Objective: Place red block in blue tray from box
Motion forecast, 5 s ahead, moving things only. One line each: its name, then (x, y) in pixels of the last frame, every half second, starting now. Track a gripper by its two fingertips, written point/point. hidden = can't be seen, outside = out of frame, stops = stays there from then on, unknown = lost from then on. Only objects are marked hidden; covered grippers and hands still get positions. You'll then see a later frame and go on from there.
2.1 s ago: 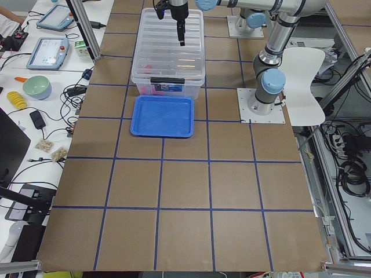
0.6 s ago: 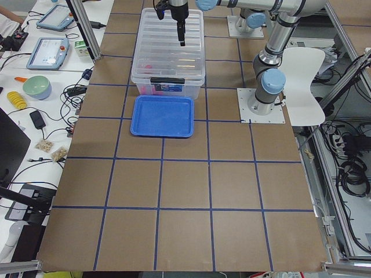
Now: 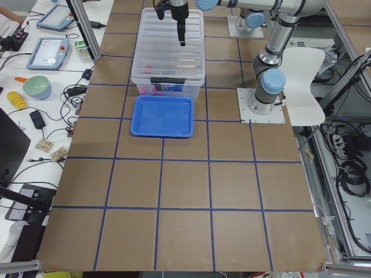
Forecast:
clear plastic box lid: (170, 44) (170, 43) (170, 43) (170, 41) (170, 37) (171, 33) (171, 28) (171, 24) (171, 21) (172, 19) (172, 18)
robot's left gripper: (183, 46)/(184, 35) (183, 46)/(184, 35) (183, 46)/(184, 35) (183, 46)/(184, 34) (183, 46)/(184, 34) (183, 46)/(184, 34) (183, 46)/(184, 35) (183, 46)/(183, 35) (183, 46)/(183, 35) (181, 47)/(182, 35) (178, 56)/(179, 45)
robot's right gripper: (173, 1)/outside (172, 12)/(173, 5) (172, 14)/(173, 6) (172, 11)/(173, 4) (173, 8)/(172, 1) (173, 4)/outside (174, 1)/outside outside outside outside outside

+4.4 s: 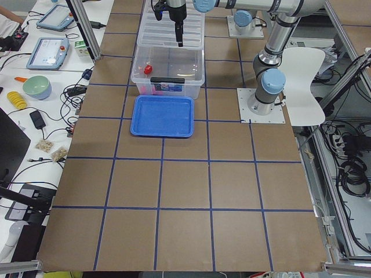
robot's left gripper: (181, 47)/(182, 35) (178, 55)/(179, 43) (178, 67)/(180, 55) (180, 74)/(183, 62) (179, 76)/(182, 65) (177, 79)/(180, 69) (175, 86)/(178, 75) (173, 89)/(177, 79) (173, 89)/(175, 83) (170, 85)/(172, 81) (166, 70)/(168, 66)

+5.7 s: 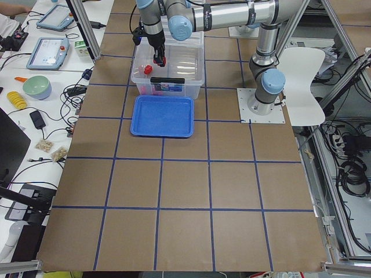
red block: (160, 61) (160, 74) (161, 87) (162, 99) (163, 109) (164, 116) stops
robot's left gripper: (163, 64)/(164, 60) (162, 81)/(163, 76) (164, 97)/(165, 91) (167, 107)/(167, 102) (167, 116)/(168, 111) (166, 120)/(166, 115) (167, 122)/(167, 117) (166, 123)/(166, 112) (164, 115)/(165, 101) (163, 89)/(164, 76) (173, 71)/(174, 58)

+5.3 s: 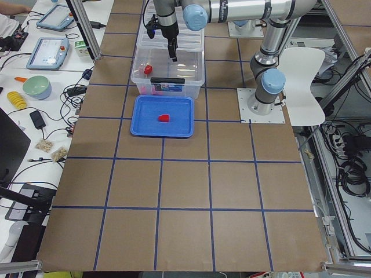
clear plastic box lid: (172, 21) (171, 24) (171, 28) (171, 32) (170, 37) (170, 41) (170, 42) stops
robot's left gripper: (175, 62)/(176, 50) (179, 51)/(180, 39) (182, 50)/(183, 38) (184, 49)/(184, 37) stops
robot's right gripper: outside outside outside (177, 3)/outside (176, 6)/outside (175, 9)/(177, 2) (173, 7)/outside outside outside outside outside

